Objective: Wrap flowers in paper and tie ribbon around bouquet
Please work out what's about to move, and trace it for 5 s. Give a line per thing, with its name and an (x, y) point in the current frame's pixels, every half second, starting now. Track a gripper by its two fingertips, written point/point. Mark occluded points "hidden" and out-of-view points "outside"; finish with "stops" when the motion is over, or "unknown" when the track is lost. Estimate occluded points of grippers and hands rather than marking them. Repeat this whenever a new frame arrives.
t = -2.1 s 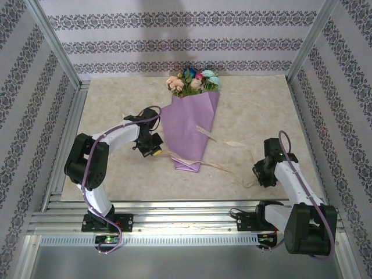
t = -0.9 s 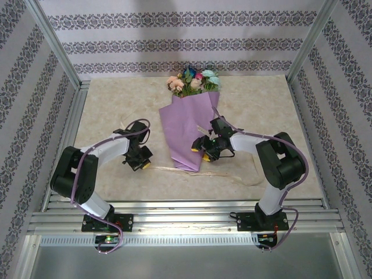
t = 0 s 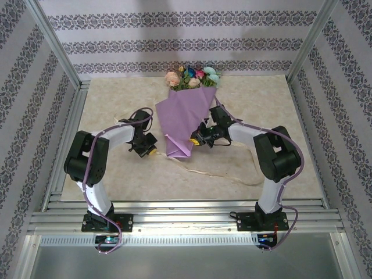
flower bouquet in purple paper: (186, 110) (187, 115) (190, 120) (191, 120) (190, 121) stops
cream ribbon: (206, 172) (197, 157) (197, 153) (199, 154) (195, 152) (194, 151) (196, 152) (201, 148) (206, 145) stops
robot's left gripper: (153, 151)/(153, 151) (144, 127)/(144, 127) (149, 126)/(149, 126) (146, 127)/(146, 127) (116, 115)/(123, 105) (107, 118)/(115, 111) (117, 111)/(117, 111) (180, 84)/(180, 84) (184, 104)/(192, 92) (173, 135)/(175, 133) (169, 146)/(170, 145)
robot's right gripper: (190, 140)/(190, 140) (192, 139)/(192, 139) (203, 146)/(210, 152) (214, 131)/(220, 136) (187, 135)/(191, 137) (183, 132)/(187, 134) (180, 135)/(184, 137) (176, 135)/(180, 138) (176, 135)/(179, 138) (176, 130)/(181, 134) (188, 104)/(197, 109)

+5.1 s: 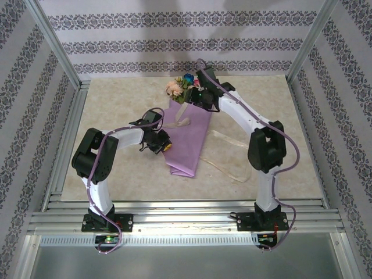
cream ribbon: (207, 144) (206, 145) (206, 145) (207, 143) (207, 143) (207, 144) (207, 144) (212, 143) (214, 142) stops
robot's right gripper: (188, 100)/(198, 103) (174, 118)/(186, 117) (179, 120)/(184, 120) (185, 108)/(190, 109) (190, 109)/(193, 110) (178, 109)/(186, 109) (187, 113)/(187, 113) (215, 112)/(215, 112) (243, 135)/(252, 142) (236, 132)/(238, 144) (235, 144)/(235, 146)

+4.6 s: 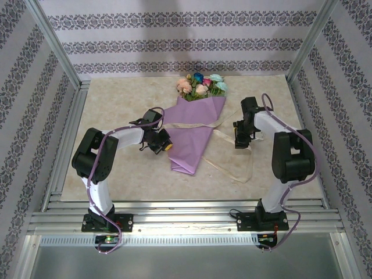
cream ribbon: (216, 141) (216, 141) (216, 138) (213, 131) (208, 127) (205, 126) stops
robot's left gripper: (170, 146)/(170, 146) (171, 141)/(171, 141) (173, 125)/(179, 116) (177, 131)/(182, 121) (177, 130)/(180, 125) (176, 127)/(176, 127) (178, 128)/(178, 128) (182, 121)/(182, 121) (175, 126)/(182, 120) (176, 132)/(184, 131) (179, 127)/(187, 128)
robot's right gripper: (236, 133)/(236, 145) (235, 145)/(235, 145) (246, 127)/(246, 128) (244, 108)/(245, 108) (219, 86)/(219, 86) (197, 91)/(197, 91) (196, 97)/(196, 98) (186, 111)/(186, 111) (192, 116)/(192, 116) stops

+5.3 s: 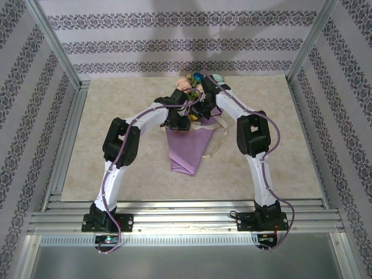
robot's left gripper: (180, 128)/(186, 129) (182, 133)/(182, 133) (179, 131)/(186, 131) (182, 135)/(185, 136) (183, 135)/(183, 135) (183, 133)/(183, 133) (171, 139)/(171, 139) (132, 143)/(132, 143) (134, 148)/(144, 139) (157, 150)/(159, 138) (158, 148)/(158, 143)
robot's right gripper: (190, 117)/(191, 117) (190, 117)/(190, 117) (191, 119)/(191, 119) (191, 119)/(191, 119) (191, 118)/(192, 119) (193, 109)/(199, 113) (202, 117)/(208, 121) (225, 114)/(231, 120) (227, 118)/(232, 125) (224, 117)/(227, 126) (224, 119)/(226, 125)

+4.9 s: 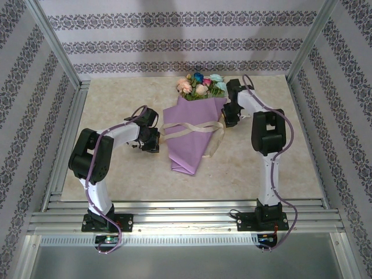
robot's left gripper: (158, 149)/(158, 142) (156, 142)/(156, 142) (136, 135)/(136, 134) (155, 132)/(156, 120) (169, 135)/(169, 125) (134, 121)/(134, 121) (127, 141)/(126, 128) (163, 141)/(165, 127) (163, 141)/(164, 130) (163, 139)/(163, 133) (156, 126)/(156, 125)
robot's right gripper: (224, 119)/(226, 125) (227, 125)/(227, 125) (258, 129)/(259, 129) (262, 127)/(262, 128) (259, 131)/(259, 131) (264, 133)/(264, 133) (264, 130)/(267, 136) (228, 128)/(231, 139) (216, 131)/(216, 141) (215, 134)/(214, 140) (223, 121)/(223, 121)

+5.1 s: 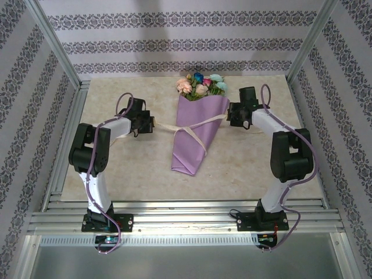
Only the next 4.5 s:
flower bouquet in purple paper: (198, 120) (199, 112) (201, 113) (202, 113) stops
cream ribbon: (192, 128) (192, 128) (194, 132) (195, 135) (196, 135) (197, 135) (201, 137) stops
robot's left gripper: (153, 122)/(153, 122) (138, 126)/(138, 126) (131, 130)/(131, 130) (139, 139)/(140, 128) (174, 140)/(175, 127) (178, 129)/(178, 129) (168, 133)/(168, 133) (166, 134)/(166, 134) (164, 133)/(164, 133) (154, 138)/(154, 129)
robot's right gripper: (228, 116)/(228, 116) (244, 122)/(244, 122) (255, 133)/(255, 133) (249, 137)/(250, 144) (218, 130)/(218, 142) (214, 135)/(214, 135) (230, 142)/(230, 142) (236, 143)/(236, 143) (237, 144)/(237, 145) (244, 146)/(244, 149)

